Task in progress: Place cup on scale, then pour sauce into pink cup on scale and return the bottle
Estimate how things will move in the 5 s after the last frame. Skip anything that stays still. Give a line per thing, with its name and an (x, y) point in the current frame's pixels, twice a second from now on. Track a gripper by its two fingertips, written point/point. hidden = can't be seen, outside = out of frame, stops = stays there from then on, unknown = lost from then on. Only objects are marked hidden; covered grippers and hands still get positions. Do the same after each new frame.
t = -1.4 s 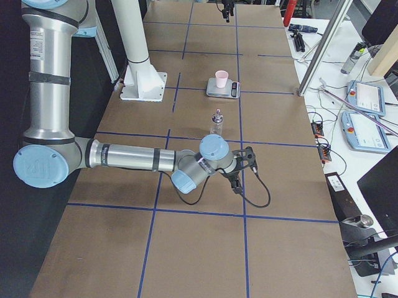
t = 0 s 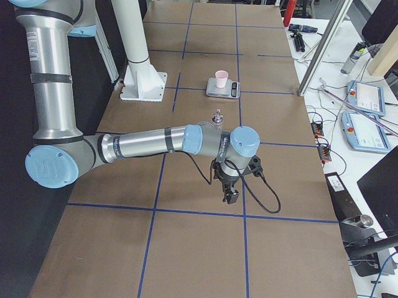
robot's left gripper: outside/(233, 0) outside stops

